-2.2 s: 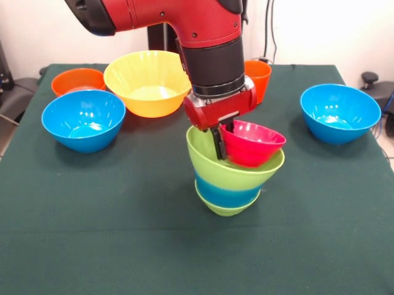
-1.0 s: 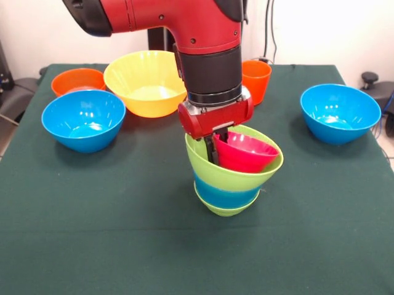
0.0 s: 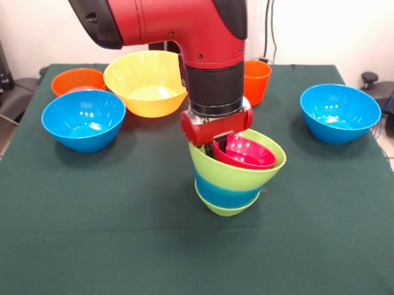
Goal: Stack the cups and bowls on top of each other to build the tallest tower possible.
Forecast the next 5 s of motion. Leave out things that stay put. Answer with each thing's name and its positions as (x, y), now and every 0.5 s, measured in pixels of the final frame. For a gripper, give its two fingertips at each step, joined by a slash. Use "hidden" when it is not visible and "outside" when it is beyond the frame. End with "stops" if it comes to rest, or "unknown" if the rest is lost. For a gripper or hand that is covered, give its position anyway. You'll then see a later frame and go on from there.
small pink bowl: (244, 156) (241, 156) (231, 154) (221, 152) (220, 153) (222, 153) (227, 152) stops
large green bowl: (235, 163) (233, 162) (223, 160) (214, 158) (214, 158) (218, 158) (224, 157) stops
gripper: (222, 172)/(222, 172) (218, 170)/(218, 170) (218, 166)/(197, 173) (218, 166)/(197, 173) (218, 165)/(196, 172) (215, 155)/(193, 162) (223, 133)/(199, 139) (223, 119)/(198, 124) (225, 114)/(199, 119) (224, 112)/(199, 117) (203, 104)/(177, 108)

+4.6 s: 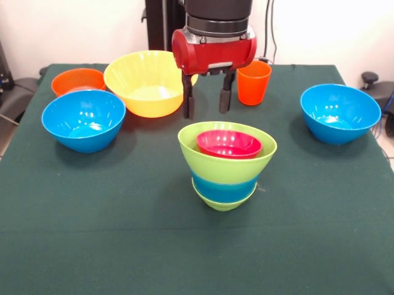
gripper: (224, 112)/(199, 117) (203, 104)/(177, 108) (171, 89)/(146, 93) (161, 86)/(138, 91) (175, 95)/(153, 101) (172, 93)/(152, 100) (165, 87)/(147, 96) (172, 90)/(155, 100) (183, 96)/(167, 107) (194, 100)/(180, 111) (196, 99)/(182, 110)

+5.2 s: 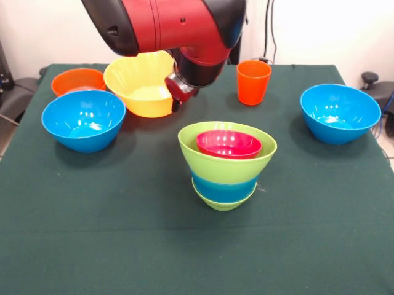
large yellow bowl: (151, 83) (151, 83) (151, 83) (151, 83) (151, 83) (151, 83) (151, 83) (175, 78) (175, 77) (177, 76) (183, 82)
gripper: (194, 94)/(180, 106) (182, 87)/(168, 99) (161, 85)/(147, 97) (152, 86)/(138, 98) (159, 90)/(147, 102) (168, 94)/(156, 106) (174, 96)/(163, 109) (177, 100)/(170, 108) (173, 103)/(173, 103) (171, 102)/(171, 102) (151, 89)/(151, 89)

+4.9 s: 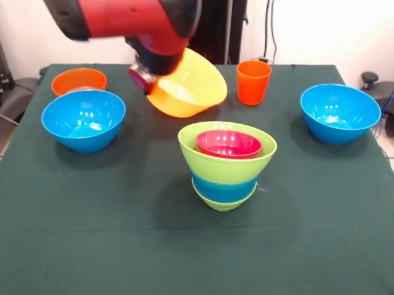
large yellow bowl: (183, 82) (184, 83) (192, 74) (186, 54) (166, 26) (167, 21) (196, 30) (224, 36) (230, 43) (228, 49) (240, 65)
gripper: (154, 91)/(154, 91) (144, 86)/(144, 86) (152, 78)/(152, 78) (149, 59)/(149, 59) (121, 30)/(121, 30) (113, 20)/(113, 20) (146, 32)/(146, 32) (186, 38)/(186, 38) (192, 46)/(192, 46) (189, 52)/(189, 52) (202, 65)/(202, 65)

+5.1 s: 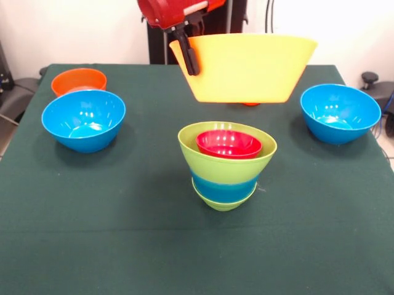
large yellow bowl: (243, 68) (240, 77) (234, 90) (243, 116) (252, 112) (244, 112) (239, 112) (241, 114) (242, 115) (244, 114) (247, 112)
gripper: (205, 68)/(205, 68) (202, 76)/(202, 76) (192, 89)/(192, 89) (202, 114)/(202, 114) (212, 114)/(212, 114) (197, 113)/(197, 113) (191, 114)/(191, 114) (194, 118)/(194, 118) (194, 119)/(194, 119) (195, 119)/(195, 119) (201, 122)/(201, 122)

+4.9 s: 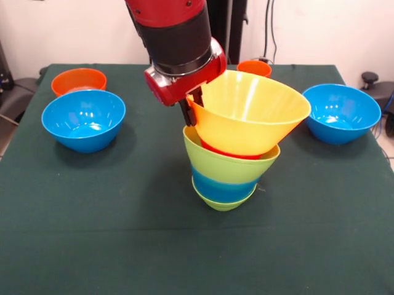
large yellow bowl: (246, 112) (250, 112) (247, 113) (228, 105) (222, 101) (221, 99) (224, 100) (224, 101) (224, 106) (223, 110) (223, 111)
gripper: (200, 120)/(200, 120) (206, 128)/(206, 128) (203, 127)/(203, 127) (181, 110)/(181, 110) (166, 101)/(166, 101) (172, 102)/(172, 102) (175, 103)/(175, 103) (174, 104)/(174, 104) (176, 110)/(176, 110) (177, 116)/(177, 116) (176, 116)/(176, 116)

